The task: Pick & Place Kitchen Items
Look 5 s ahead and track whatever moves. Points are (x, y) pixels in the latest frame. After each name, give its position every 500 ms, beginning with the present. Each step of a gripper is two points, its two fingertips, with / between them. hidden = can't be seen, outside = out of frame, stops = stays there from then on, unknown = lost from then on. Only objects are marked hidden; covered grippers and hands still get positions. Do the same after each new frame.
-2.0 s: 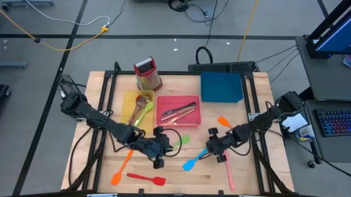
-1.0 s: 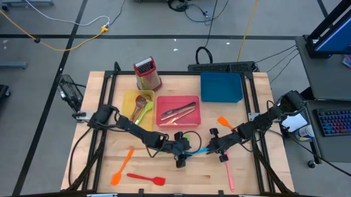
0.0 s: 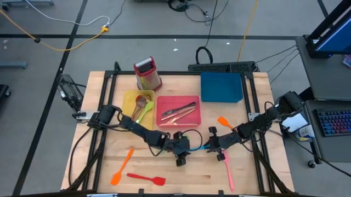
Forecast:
blue spatula: (194, 149) (193, 148) (194, 147) (195, 144) (195, 144) (195, 144) (195, 144) (195, 144) (195, 145) (198, 137) (207, 116)
robot's left gripper: (190, 149)/(190, 154) (189, 149)/(189, 150) (190, 149)/(190, 149) (192, 144)/(193, 145) (193, 145)/(194, 146) (194, 144)/(194, 144) (193, 143)/(194, 144) (194, 141)/(194, 144) (193, 132)/(195, 138) (188, 126)/(190, 132) (188, 125)/(189, 132)
robot's right gripper: (204, 148)/(203, 146) (203, 148)/(203, 147) (201, 150)/(200, 146) (203, 150)/(201, 143) (202, 146)/(200, 140) (202, 147)/(201, 142) (201, 145)/(201, 144) (202, 145)/(202, 144) (203, 145)/(202, 144) (205, 138)/(205, 137) (213, 114)/(213, 113)

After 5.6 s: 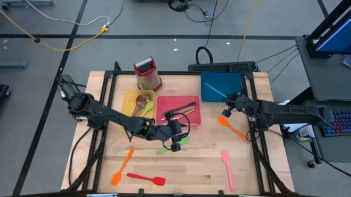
robot's left gripper: (187, 125)/(189, 132) (187, 125)/(189, 132) (187, 125)/(189, 132) (187, 125)/(188, 132) (186, 126)/(188, 132) (186, 126)/(188, 132) (186, 126)/(188, 132) (186, 126)/(188, 132) (183, 133)/(185, 139) (173, 142)/(175, 147) (163, 147)/(166, 152)
robot's right gripper: (223, 96)/(224, 95) (225, 97)/(226, 96) (225, 94)/(226, 93) (226, 95)/(227, 94) (224, 94)/(227, 91) (223, 92)/(226, 88) (219, 92)/(223, 88) (216, 98)/(218, 94) (212, 114)/(212, 110) (210, 130)/(209, 124) (206, 136)/(204, 127)

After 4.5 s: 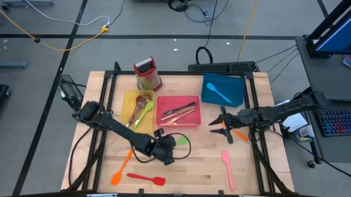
green spatula: (174, 144) (174, 144) (174, 143) (174, 143) (175, 142) (182, 146) (187, 150) (189, 149) (191, 149) stops
robot's left gripper: (172, 142)/(174, 148) (163, 147)/(166, 152) (162, 146)/(164, 152) (161, 146)/(162, 148) (165, 148)/(166, 149) (172, 153)/(173, 155) (178, 152)/(178, 154) (178, 151)/(179, 152) (181, 152)/(181, 154) (181, 152)/(182, 155) (181, 149)/(183, 153)
robot's right gripper: (210, 131)/(209, 125) (206, 136)/(204, 128) (205, 136)/(204, 127) (205, 136)/(204, 127) (203, 139)/(201, 131) (198, 149)/(196, 142) (198, 151)/(195, 144) (200, 154)/(196, 147) (199, 149)/(197, 143) (197, 145)/(197, 144) (198, 148)/(198, 148)

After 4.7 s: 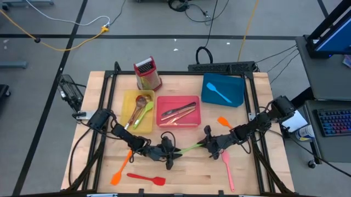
green spatula: (191, 148) (193, 149) (197, 148) (203, 125) (213, 96) (220, 90) (223, 92) stops
robot's left gripper: (181, 152)/(182, 156) (182, 147)/(183, 151) (181, 145)/(183, 149) (181, 145)/(183, 149) (182, 145)/(183, 149) (182, 145)/(183, 148) (182, 143)/(183, 147) (182, 142)/(184, 146) (182, 142)/(184, 146) (183, 145)/(184, 149) (184, 152)/(186, 157)
robot's right gripper: (197, 145)/(197, 144) (200, 150)/(199, 149) (208, 148)/(208, 147) (211, 131)/(212, 131) (223, 99)/(224, 98) (226, 96)/(227, 96) (229, 98)/(229, 98) (228, 97)/(229, 96) (224, 94)/(227, 91) (213, 96)/(215, 93) (206, 119)/(206, 115)

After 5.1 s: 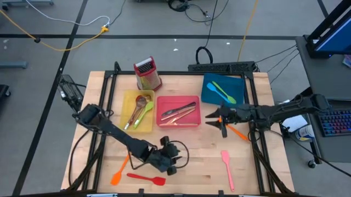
orange spatula: (122, 168) (122, 168) (122, 168) (122, 168) (122, 168) (122, 168) (122, 167) (122, 165) (138, 156) (146, 153) (148, 154)
robot's left gripper: (181, 152)/(182, 157) (162, 154)/(164, 159) (134, 153)/(137, 157) (125, 157)/(128, 160) (125, 154)/(128, 158) (126, 152)/(129, 155) (128, 153)/(130, 155) (135, 152)/(136, 153) (150, 147)/(151, 149) (158, 144)/(159, 146) (161, 146)/(162, 148)
robot's right gripper: (206, 122)/(205, 117) (202, 139)/(201, 134) (198, 148)/(197, 143) (198, 149)/(197, 143) (198, 148)/(197, 143) (198, 148)/(197, 143) (198, 148)/(197, 143) (197, 147)/(196, 142) (198, 149)/(196, 144) (192, 153)/(191, 148) (175, 153)/(175, 149)

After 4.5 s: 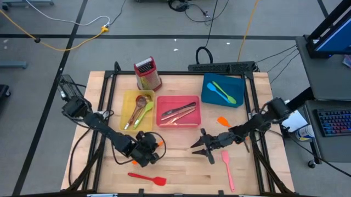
robot's left gripper: (158, 144)/(159, 146) (161, 146)/(162, 148) (161, 147)/(162, 149) (160, 150)/(161, 152) (158, 158)/(159, 159) (157, 159)/(157, 161) (157, 153)/(159, 156) (153, 146)/(156, 152) (153, 147)/(156, 153) (153, 149)/(155, 156) (154, 150)/(156, 156)
robot's right gripper: (192, 153)/(191, 148) (175, 153)/(175, 149) (168, 150)/(168, 145) (165, 152)/(163, 146) (160, 150)/(159, 144) (164, 150)/(163, 148) (164, 154)/(164, 152) (163, 154)/(163, 152) (162, 155)/(161, 153) (160, 155)/(160, 153) (158, 154)/(158, 152)

